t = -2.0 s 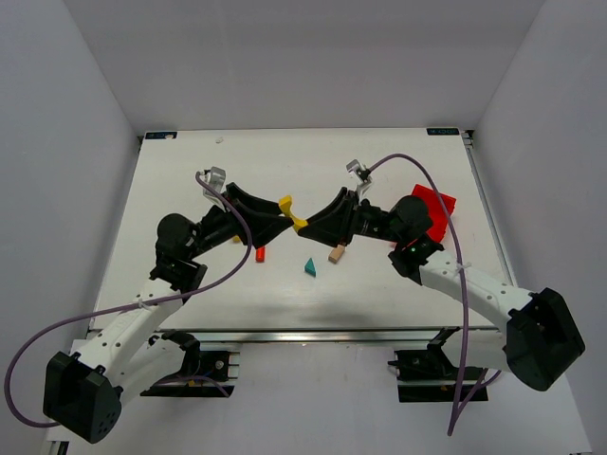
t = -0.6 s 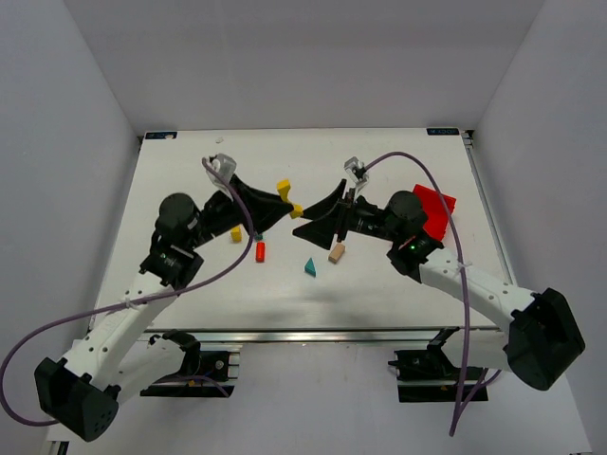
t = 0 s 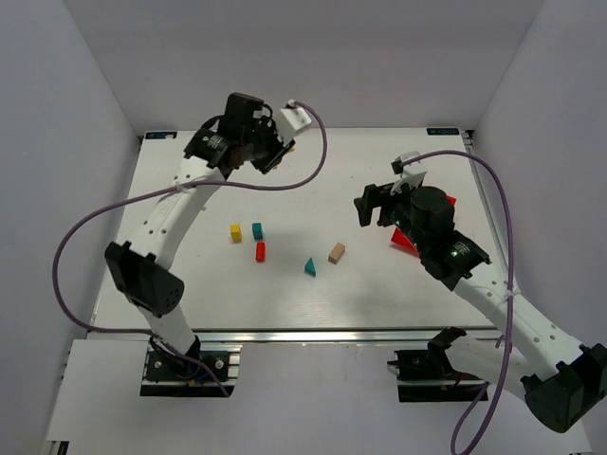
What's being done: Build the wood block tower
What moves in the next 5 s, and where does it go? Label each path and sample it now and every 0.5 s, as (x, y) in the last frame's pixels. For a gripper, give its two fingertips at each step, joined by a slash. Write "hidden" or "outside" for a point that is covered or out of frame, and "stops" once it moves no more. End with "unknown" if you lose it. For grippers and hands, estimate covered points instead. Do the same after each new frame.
yellow arch block: (282, 156) hidden (243, 220) stops
robot's left gripper: (273, 152)/(279, 160) (250, 199)/(252, 209) (241, 216)/(243, 225) stops

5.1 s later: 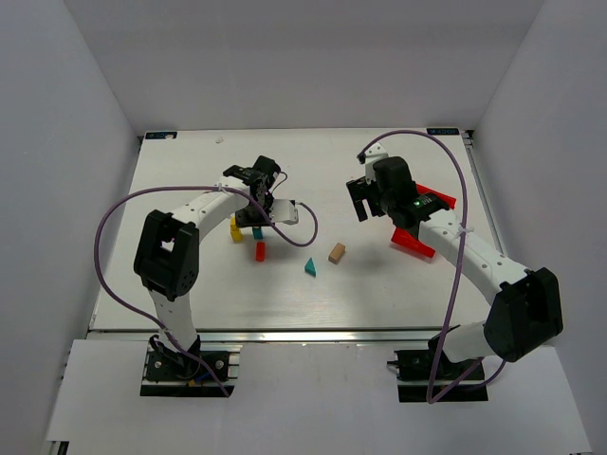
robot's left gripper: (242, 218)/(242, 226) (242, 216)/(242, 229) (243, 212)/(243, 232) (249, 212)/(249, 233) (251, 215)/(251, 237) (252, 216)/(252, 238) (252, 217)/(252, 239) (253, 219)/(252, 241) (252, 208)/(253, 235) stops

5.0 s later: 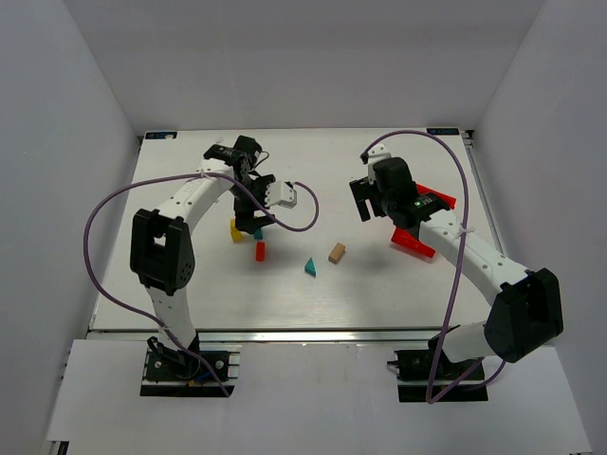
robot's left gripper: (255, 206)/(253, 232) (257, 213)/(255, 238) (256, 218)/(254, 243) (256, 218)/(254, 243) (256, 219)/(254, 244) (264, 176)/(270, 204) (236, 164)/(268, 164) (199, 245)/(231, 236) (196, 253)/(229, 245) (196, 254)/(229, 251) (196, 252)/(230, 251)
robot's right gripper: (365, 206)/(394, 194) (365, 206)/(394, 194) (365, 206)/(394, 194) (365, 206)/(394, 194) (365, 206)/(394, 194) (364, 206)/(393, 194) (351, 226)/(379, 216) (333, 262)/(352, 242) (333, 262)/(350, 240) (327, 249)/(327, 221) (345, 261)/(335, 233)

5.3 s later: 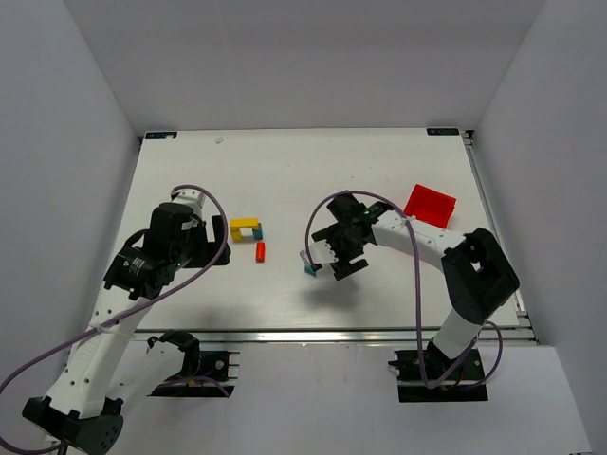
robot's left gripper: (194, 250)/(228, 249) (193, 248)/(227, 247) (192, 248)/(227, 246) (176, 248)/(209, 234) (154, 251)/(186, 233) (158, 248)/(191, 231) (213, 230)/(242, 225) (257, 236)/(276, 236) (261, 241)/(276, 240) (269, 242)/(276, 241) (273, 240)/(279, 239)
robot's right gripper: (347, 268)/(332, 243) (341, 263)/(330, 246) (336, 256)/(332, 249) (290, 190)/(291, 181) (253, 209)/(254, 201) (246, 223)/(246, 214) (271, 236)/(272, 225) (271, 237)/(272, 226) (272, 242)/(273, 231) (270, 249)/(271, 239) (287, 264)/(292, 229)

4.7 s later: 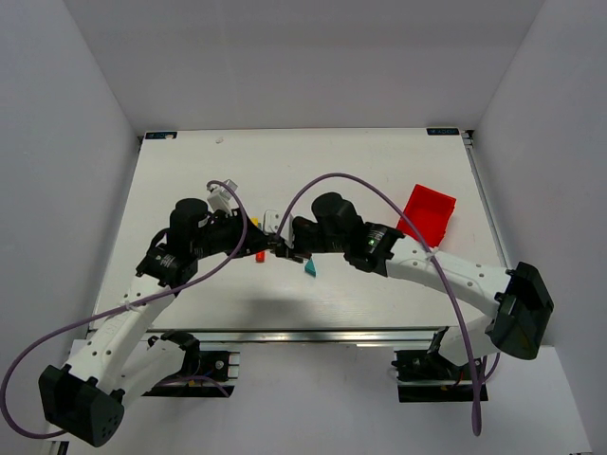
tan rectangular wood block: (272, 241) (284, 237) (289, 237) (290, 238) (293, 227) (294, 213) (293, 216) (296, 218) (300, 215) (304, 212) (300, 207)
robot's left gripper: (269, 242)/(275, 241) (281, 233)/(285, 234) (284, 233)/(288, 235) (276, 213)/(289, 227) (281, 142)/(291, 177) (287, 194)/(285, 225) (293, 199)/(291, 224) (299, 198)/(298, 220) (303, 203)/(302, 220) (303, 203)/(302, 223) (298, 205)/(297, 226)
robot's right gripper: (270, 251)/(272, 236) (291, 262)/(297, 226) (286, 248)/(290, 230) (288, 244)/(289, 232) (297, 237)/(299, 227) (296, 219)/(297, 210) (295, 224)/(297, 215) (295, 223)/(296, 213) (300, 221)/(302, 212) (304, 224)/(306, 214) (301, 214)/(303, 203)

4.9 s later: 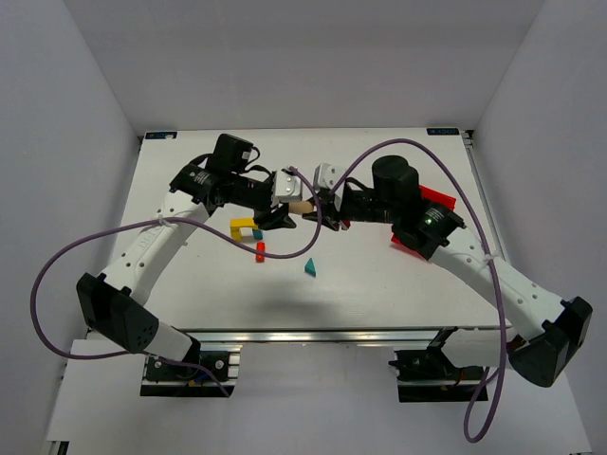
tan rectangular wood block: (301, 208) (298, 208) (295, 214) (297, 215) (296, 216) stops
robot's right gripper: (302, 214)/(304, 203) (299, 214)/(302, 204) (294, 221)/(295, 211) (302, 229)/(307, 208) (300, 224)/(302, 212) (299, 226)/(300, 213) (295, 221)/(295, 211) stops

